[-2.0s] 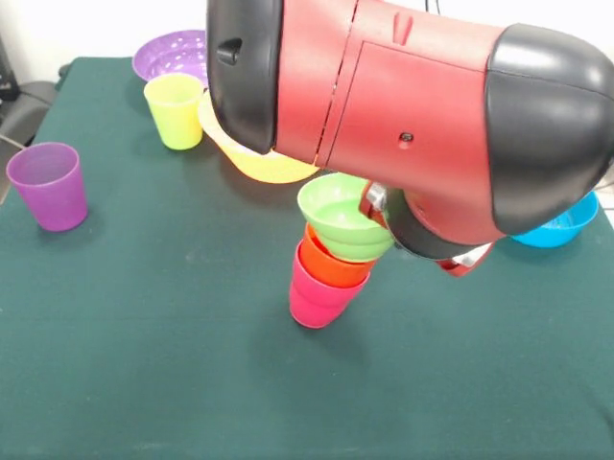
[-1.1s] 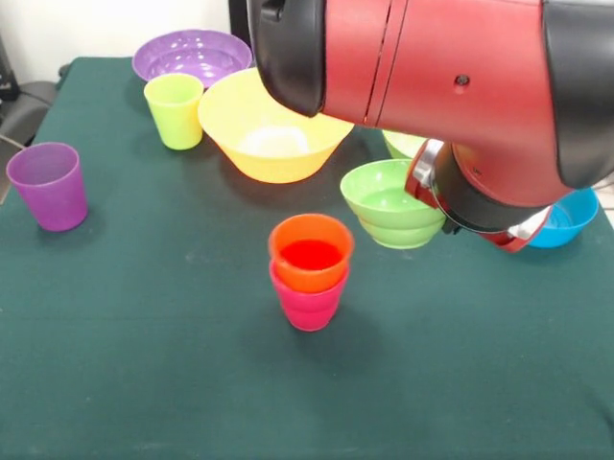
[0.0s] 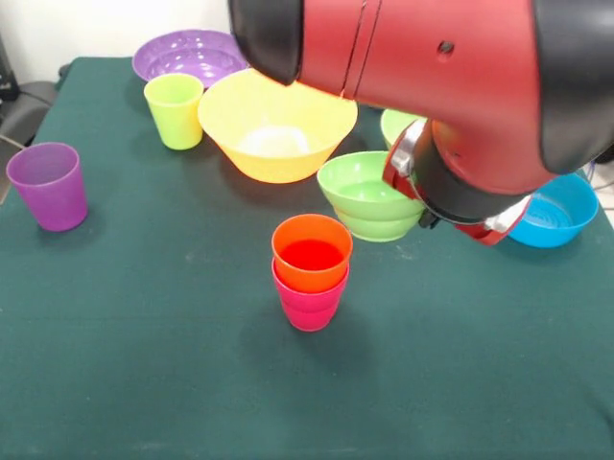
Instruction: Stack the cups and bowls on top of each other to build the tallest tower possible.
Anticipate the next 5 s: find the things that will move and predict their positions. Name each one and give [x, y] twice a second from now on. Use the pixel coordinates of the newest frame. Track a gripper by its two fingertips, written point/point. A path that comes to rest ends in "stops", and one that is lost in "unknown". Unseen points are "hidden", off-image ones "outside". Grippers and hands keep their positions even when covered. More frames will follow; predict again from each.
small ridged green bowl: [376, 195] [353, 199] [349, 199] [345, 200] [325, 202] [299, 206] [308, 210] [324, 217] [322, 228] [322, 227] [310, 221]
gripper: [419, 222]/[419, 222] [384, 233]/[384, 233] [381, 232]/[381, 232] [380, 232]/[380, 232] [359, 233]/[359, 233] [331, 236]/[331, 236] [352, 241]/[352, 241] [369, 246]/[369, 246] [361, 261]/[361, 261] [359, 262]/[359, 262] [373, 275]/[339, 249]

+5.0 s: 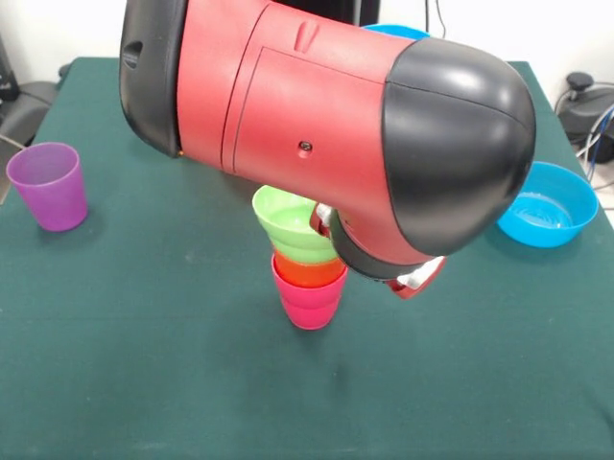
gripper: [374, 275]/[340, 249] [373, 275]/[338, 248] [375, 275]/[341, 248] [382, 269]/[345, 242] [382, 257]/[343, 227] [374, 241]/[333, 208] [326, 206]/[283, 168] [207, 196]/[163, 155] [97, 245]/[53, 209] [33, 248]/outside outside

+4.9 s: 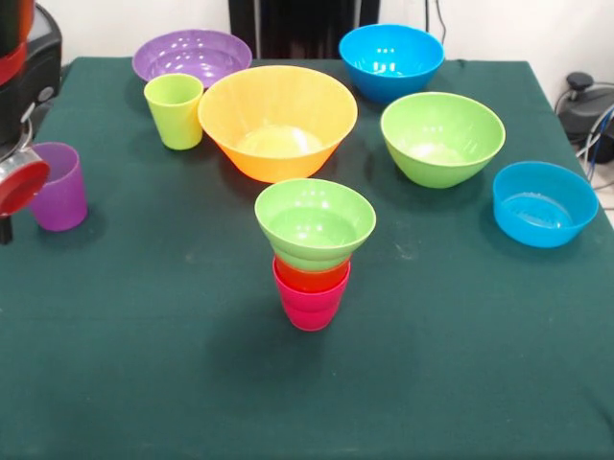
gripper: outside [16, 238]/outside [50, 234]/[16, 206] [81, 222]/[47, 195] [92, 202]/[57, 174] [69, 178]/[34, 149] [75, 177]/[42, 149] [86, 208]/[56, 182] [82, 228]/[54, 204] [73, 216]/[73, 216] [83, 218]/[59, 198]

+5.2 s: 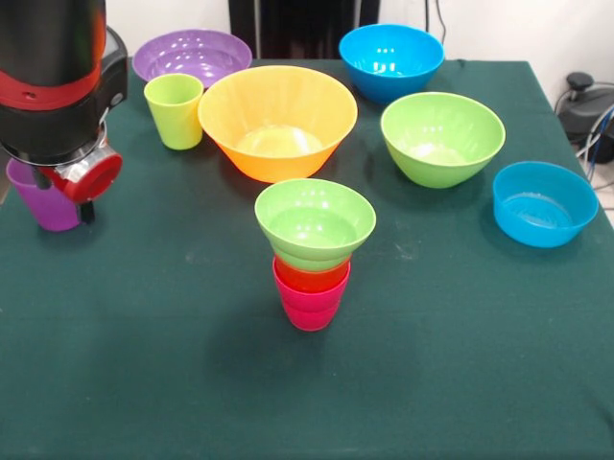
translucent purple cup: [49, 186] [49, 186] [49, 186] [49, 186] [43, 185] [28, 192] [41, 191] [54, 187] [77, 186] [107, 200] [149, 214]
gripper: [81, 217]/[51, 192] [63, 208]/[32, 182] [69, 196]/[39, 171] [93, 189]/[66, 166] [69, 201]/[62, 195] [49, 213]/[49, 213] [74, 206]/[74, 206] [76, 202]/[76, 202] [113, 199]/[113, 199] [148, 217]/[148, 217] [189, 234]/[189, 234]

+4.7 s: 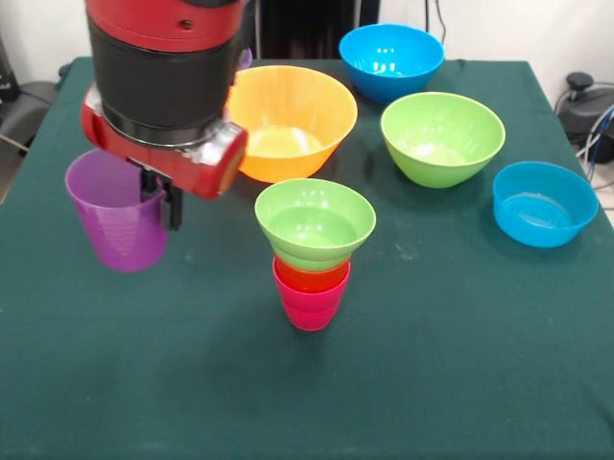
translucent purple cup: [119, 208] [170, 218] [206, 194] [245, 166] [340, 131] [347, 154] [334, 194] [323, 212] [314, 203] stops
gripper: [166, 226]/[166, 226] [217, 236]/[217, 236] [254, 213]/[254, 213] [300, 184]/[300, 184] [390, 151]/[390, 151] [397, 172]/[397, 172] [372, 221]/[372, 221] [359, 238]/[359, 238] [350, 223]/[350, 223] stops

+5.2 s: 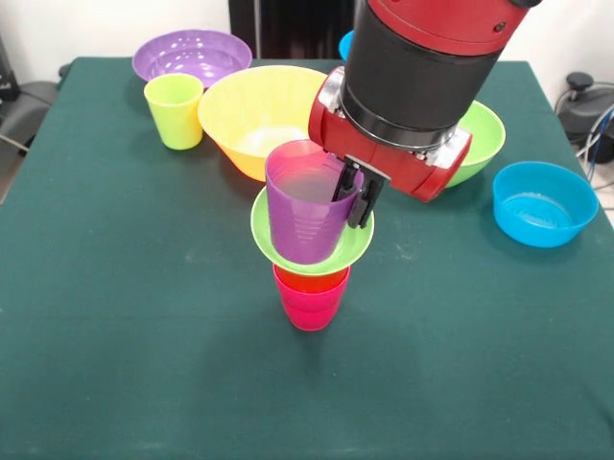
small ridged green bowl: [312, 225] [312, 225] [312, 225] [301, 209] [307, 199] [312, 225] [314, 242] [302, 227] stops
orange cup: [312, 262] [312, 262] [312, 262] [304, 250] [306, 242] [306, 263] [304, 277] [299, 263] stops
pink cup: [311, 290] [311, 290] [311, 290] [304, 284] [305, 279] [304, 289] [302, 296] [298, 291] stops
translucent purple cup: [312, 200] [308, 198] [306, 198] [307, 183] [315, 175] [318, 205] [318, 222] [318, 193] [313, 165] [311, 168] [311, 170]
gripper: [350, 221]/[350, 221] [345, 220]/[345, 220] [343, 220]/[343, 220] [340, 204]/[340, 204] [350, 193]/[350, 193] [354, 231]/[354, 231] [354, 247]/[354, 247] [353, 220]/[353, 220] [348, 187]/[348, 187] [346, 188]/[346, 188] [346, 196]/[346, 196]

